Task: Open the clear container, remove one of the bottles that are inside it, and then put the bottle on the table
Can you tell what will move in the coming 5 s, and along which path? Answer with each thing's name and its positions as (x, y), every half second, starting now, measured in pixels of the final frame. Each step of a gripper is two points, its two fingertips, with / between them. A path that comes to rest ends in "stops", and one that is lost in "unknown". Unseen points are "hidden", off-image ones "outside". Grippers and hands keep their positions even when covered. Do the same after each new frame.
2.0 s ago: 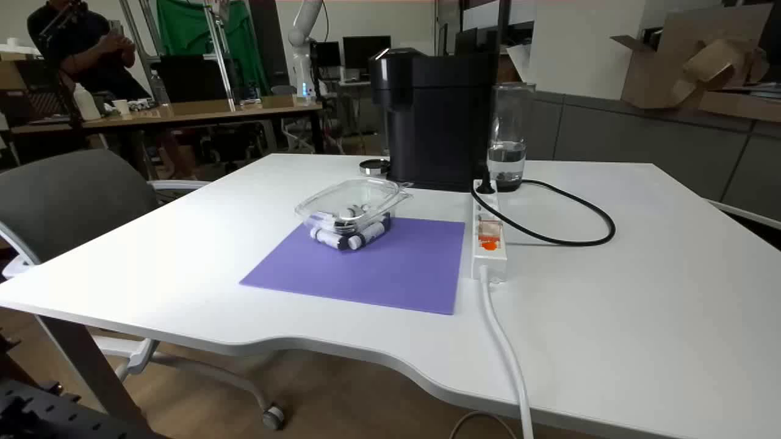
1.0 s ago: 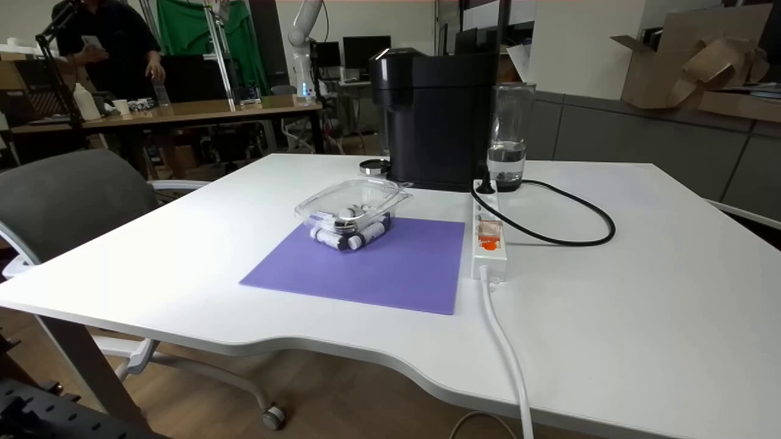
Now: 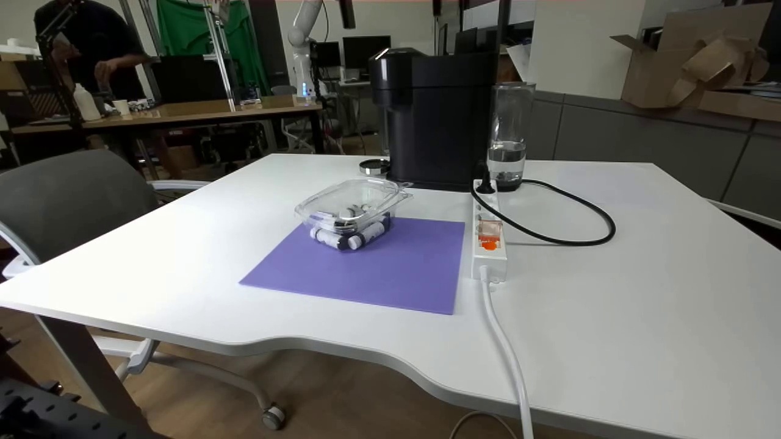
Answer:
clear plastic container lid: (351, 199) (351, 199) (351, 199) (351, 199) (351, 199) (351, 199) (351, 199) (349, 193) (346, 185) (342, 177) (334, 167)
robot gripper: (349, 28)/(437, 16) (356, 39)/(441, 27) (369, 79)/(444, 72) (375, 120)/(438, 121) (383, 143)/(443, 144) (386, 167)/(439, 169) (386, 177)/(434, 179) (377, 175)/(424, 182) (364, 171)/(412, 184) (351, 166)/(399, 185) (332, 153)/(380, 173)

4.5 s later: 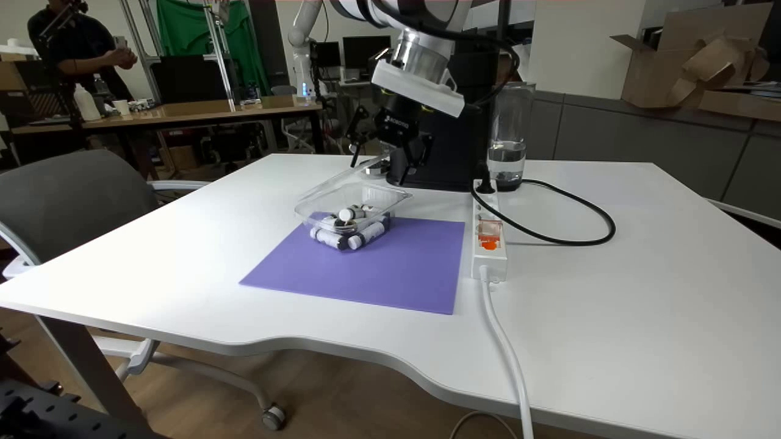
clear plastic container lid: (343, 178) (334, 168) (326, 157) (316, 170) (306, 186) (297, 201) stops
robot gripper: (353, 167)/(400, 185) (333, 154)/(381, 173) (314, 141)/(361, 161) (307, 134)/(359, 148) (303, 128)/(359, 134) (299, 123)/(359, 122) (304, 139)/(362, 139) (319, 172)/(373, 171) (318, 199)/(370, 197) (322, 213)/(361, 210) (339, 220)/(356, 218)

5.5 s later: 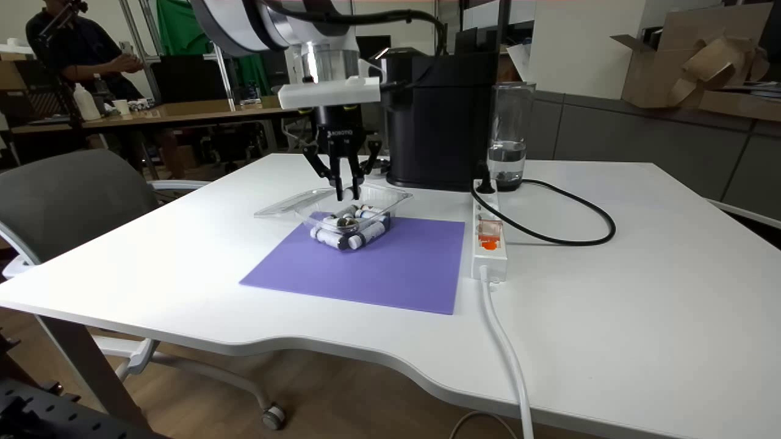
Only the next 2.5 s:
small bottle with white cap: (348, 191) (381, 191) (414, 191) (425, 215) (417, 233) (419, 238)
robot gripper: (340, 200)/(356, 199) (373, 201)/(391, 199) (406, 201)/(425, 199) (416, 224)/(436, 223) (406, 236)/(430, 238) (398, 227)/(437, 232)

